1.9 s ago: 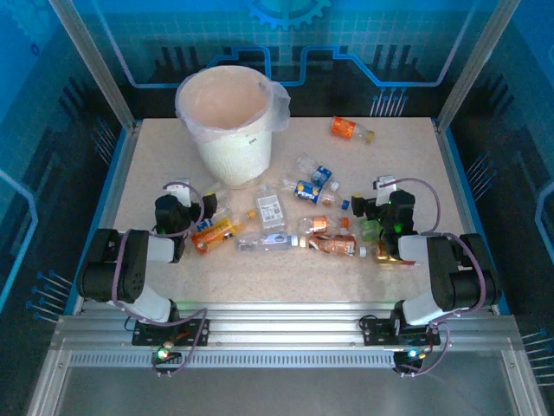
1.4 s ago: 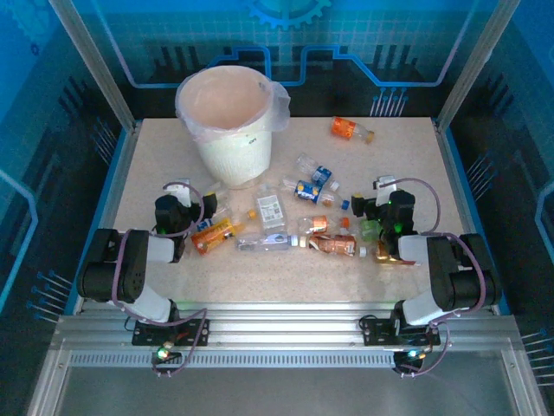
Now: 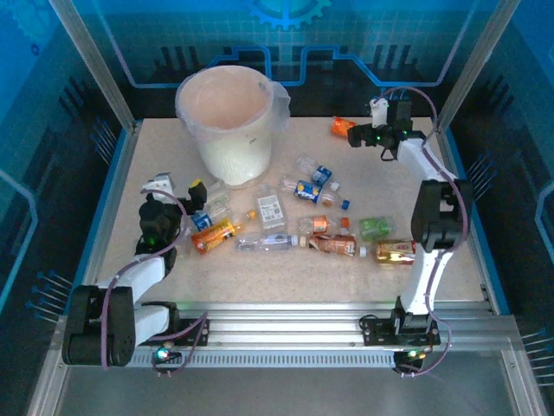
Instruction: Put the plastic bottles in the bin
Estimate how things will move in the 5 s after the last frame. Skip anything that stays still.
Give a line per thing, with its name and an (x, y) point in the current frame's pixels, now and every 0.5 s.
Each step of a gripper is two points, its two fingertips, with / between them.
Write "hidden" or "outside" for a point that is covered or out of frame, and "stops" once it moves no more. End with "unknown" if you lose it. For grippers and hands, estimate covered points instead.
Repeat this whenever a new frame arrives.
orange-label bottle with gold cap: (351, 130) (351, 130) (351, 130) (353, 127) (355, 125) (352, 124) (347, 122) (348, 120) (339, 96) (319, 84) (289, 94)
robot's left gripper: (168, 183)/(197, 180) (169, 186)/(198, 183) (169, 186)/(198, 183) (170, 186)/(199, 183) (170, 184)/(199, 181) (169, 183)/(198, 180) (168, 182)/(198, 179) (167, 181)/(197, 178) (149, 180)/(180, 172) (144, 151)/(171, 138) (220, 114)/(241, 105)
robot's right gripper: (352, 134)/(378, 129) (341, 129)/(363, 127) (343, 121)/(364, 122) (343, 126)/(363, 127) (341, 139)/(361, 140) (340, 139)/(357, 138) (348, 141)/(357, 140) (349, 143)/(358, 142) (339, 114)/(349, 113) (326, 107)/(336, 105) (301, 124)/(311, 119)

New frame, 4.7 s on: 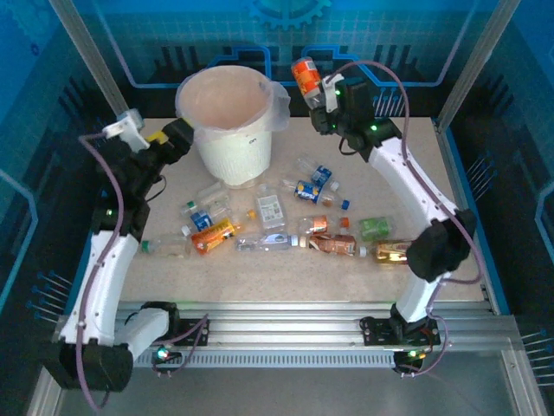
orange-label bottle with gold cap: (309, 86) (275, 99) (264, 101) (251, 76) (235, 69) (234, 90) (232, 111) (237, 119) (238, 122) hidden hidden
robot's left gripper: (163, 133)/(186, 120) (243, 101)/(261, 94) (264, 95)/(276, 91) (253, 65)/(262, 64) (229, 56)/(244, 57) (233, 94)/(247, 94) (246, 111)/(258, 108) (257, 116)/(268, 112) (258, 118)/(273, 112) (247, 116)/(268, 109) (243, 110)/(265, 103)
robot's right gripper: (317, 114)/(328, 111) (287, 130)/(297, 124) (275, 135)/(283, 128) (270, 137)/(297, 120) (306, 150)/(340, 142) (346, 161)/(381, 165) (360, 190)/(392, 198) (393, 222)/(422, 241) (398, 243)/(421, 269) (393, 238)/(414, 264) (391, 239)/(409, 263)

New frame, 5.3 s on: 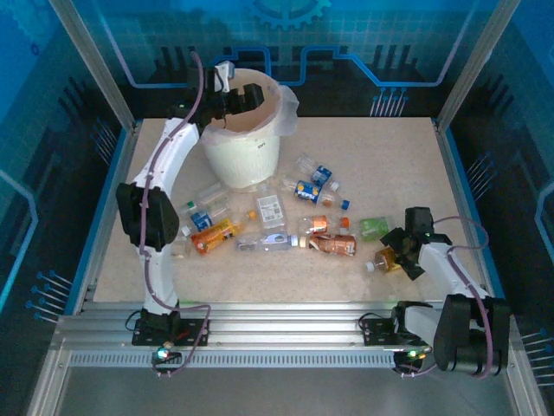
red and gold bottle: (399, 255) (403, 246) (394, 211) (366, 168) (344, 151) (338, 148) (334, 144) (302, 109) (270, 75) (257, 73) (248, 79)
robot's left gripper: (236, 102)/(260, 95) (230, 102)/(254, 95) (250, 122)/(273, 123) (303, 173)/(319, 190) (318, 187)/(331, 199) (325, 180)/(332, 184) (322, 180)/(327, 183) (292, 158)/(298, 159) (271, 119)/(278, 120) (241, 100)/(248, 101) (226, 106)/(234, 111)
robot's right gripper: (390, 244)/(408, 267) (393, 244)/(407, 261) (399, 203)/(413, 219) (357, 155)/(373, 165) (331, 143)/(348, 151) (330, 140)/(346, 148) (324, 139)/(349, 150) (325, 131)/(352, 140) (352, 150)/(382, 159) (365, 161)/(397, 173) (365, 165)/(398, 178)

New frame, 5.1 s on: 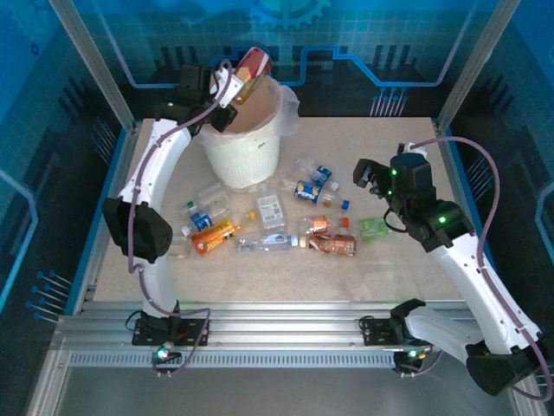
brown coffee bottle: (331, 244) (331, 244) (331, 244) (331, 244) (331, 244) (330, 246) (329, 247) (328, 250) (326, 258) (326, 244) (325, 224)
robot's left gripper: (223, 106)/(230, 112) (214, 107)/(224, 120) (211, 103)/(227, 122) (202, 82)/(230, 104) (187, 86)/(223, 95) (198, 115)/(228, 116) stops
robot's right gripper: (365, 166)/(398, 178) (365, 166)/(398, 178) (365, 166)/(398, 179) (375, 185)/(407, 201) (348, 216)/(380, 222) (318, 234)/(347, 223) (315, 242)/(342, 230) (315, 253)/(339, 242) (316, 266)/(339, 256) (320, 269)/(335, 262) (318, 235)/(334, 228)

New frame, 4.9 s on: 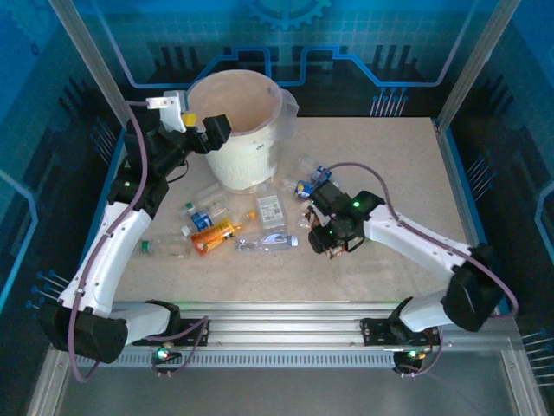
brown coffee bottle: (325, 232) (315, 193) (305, 178) (302, 177) (302, 177) (279, 135) (263, 124) (247, 114) (235, 108) (237, 118) (232, 125)
robot's left gripper: (196, 116)/(225, 116) (235, 124)/(256, 127) (283, 141)/(294, 148) (296, 146)/(300, 149) (297, 145)/(300, 147) (267, 104)/(273, 107) (223, 52)/(233, 56) (223, 65)/(232, 67) (228, 82)/(236, 83) (233, 97)/(240, 98) (228, 97)/(247, 99)
robot's right gripper: (318, 244)/(334, 237) (309, 202)/(324, 194) (293, 190)/(307, 181) (289, 189)/(303, 180) (284, 191)/(308, 175) (314, 180)/(347, 169) (373, 183)/(406, 196) (386, 210)/(414, 230) (382, 224)/(408, 246) (376, 221)/(399, 243) (368, 217)/(391, 238)

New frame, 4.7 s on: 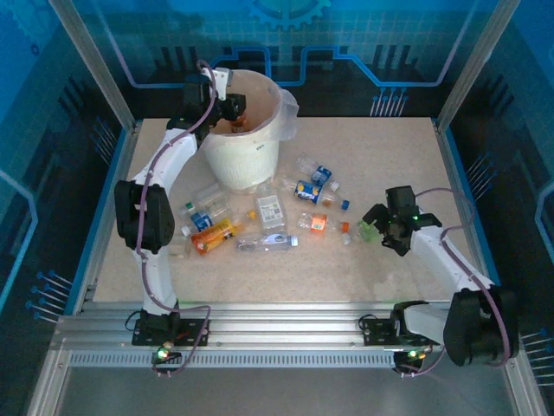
brown coffee bottle: (236, 120) (228, 128) stops
green-label bottle: (369, 229) (369, 229) (369, 233) (371, 233) (365, 212) (346, 190) (335, 186) (332, 183) (308, 152) (280, 117) (252, 77)
robot's left gripper: (231, 97)/(242, 99) (224, 97)/(250, 100) (214, 86)/(242, 89) (222, 107)/(247, 106) (281, 145)/(302, 153) (317, 182)/(334, 193) (329, 191)/(344, 201) (334, 190)/(343, 195) (330, 181)/(340, 186) (294, 154)/(305, 158) (251, 87)/(265, 90)
robot's right gripper: (373, 219)/(395, 241) (366, 213)/(388, 234) (368, 215)/(387, 235) (374, 220)/(386, 234) (374, 192)/(386, 205) (349, 161)/(361, 171) (335, 159)/(347, 168) (332, 157)/(344, 166) (327, 149)/(350, 162) (348, 141)/(375, 150) (346, 158)/(374, 168)

